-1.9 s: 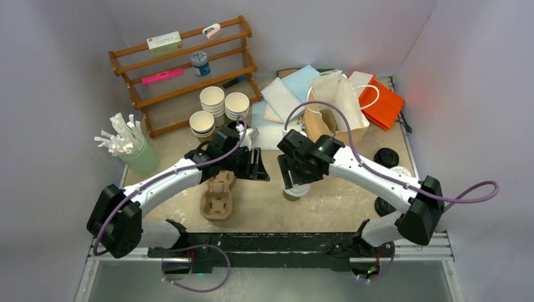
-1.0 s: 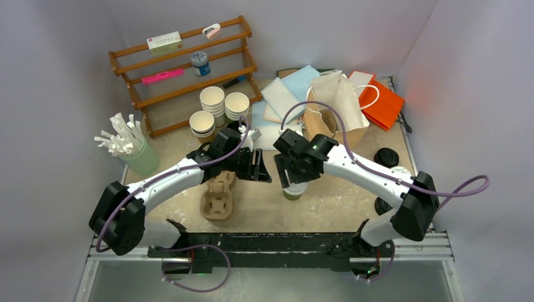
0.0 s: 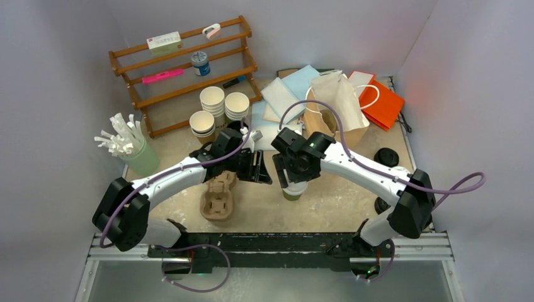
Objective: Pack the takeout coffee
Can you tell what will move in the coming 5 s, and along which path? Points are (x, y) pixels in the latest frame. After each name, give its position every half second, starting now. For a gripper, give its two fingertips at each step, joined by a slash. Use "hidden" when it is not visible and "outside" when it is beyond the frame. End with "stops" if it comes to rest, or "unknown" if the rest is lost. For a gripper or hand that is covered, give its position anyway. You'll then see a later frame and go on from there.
robot's left gripper: (263, 181)/(271, 181) (264, 181)/(272, 182) (266, 180)/(273, 180) (269, 178)/(276, 179) (275, 176)/(280, 176) (277, 172)/(282, 172) (277, 171)/(282, 171) (269, 163)/(274, 163) stops

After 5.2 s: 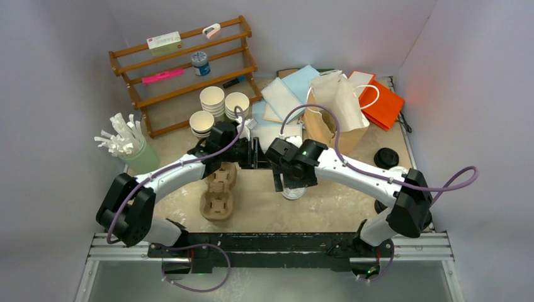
robot's left gripper: (268, 166)/(273, 166) (268, 167)/(273, 167) (268, 167)/(273, 167) (265, 174)/(270, 173) (267, 176)/(271, 175) (268, 175)/(272, 174) (269, 176)/(272, 175) (272, 181)/(275, 180) (275, 181)/(279, 180) stops

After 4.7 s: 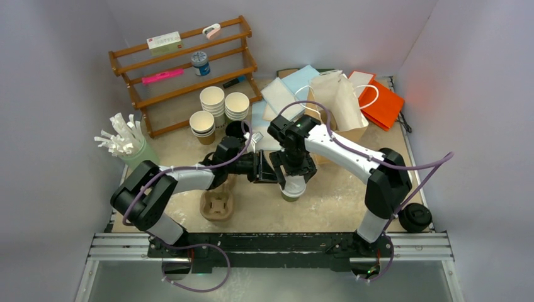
robot's left gripper: (278, 181)/(281, 180) (277, 181)/(280, 181) (273, 187)/(276, 186) (271, 187)/(274, 186) (268, 186)/(271, 185) (267, 186)/(270, 185) (266, 180)/(271, 179) (265, 171)/(269, 170) (266, 167)/(270, 167) (272, 169)/(275, 168) (276, 174)/(278, 173)
robot's right gripper: (284, 187)/(304, 181) (284, 188)/(304, 182) (285, 190)/(305, 184) (284, 191)/(303, 184) (280, 190)/(303, 181) (274, 177)/(297, 169) (282, 156)/(308, 160) (284, 154)/(310, 163) (280, 167)/(303, 180) (284, 173)/(305, 189) (284, 169)/(304, 186)

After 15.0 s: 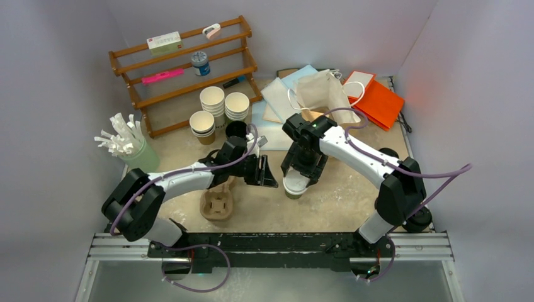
robot's left gripper: (272, 185)/(278, 185) (278, 185)/(283, 186) (280, 187)/(283, 187) (280, 187)/(284, 187) (275, 183)/(282, 182) (276, 179)/(282, 178) (275, 178)/(282, 176) (275, 176)/(282, 175) (275, 174)/(282, 173) (273, 169)/(279, 168) (277, 169)/(281, 168)
robot's right gripper: (287, 178)/(306, 186) (286, 177)/(305, 186) (285, 176)/(304, 187) (285, 176)/(304, 187) (279, 171)/(295, 184) (276, 169)/(295, 186) (277, 166)/(296, 182) (282, 159)/(303, 174) (292, 163)/(301, 166) (294, 167)/(300, 169) (295, 169)/(300, 170)

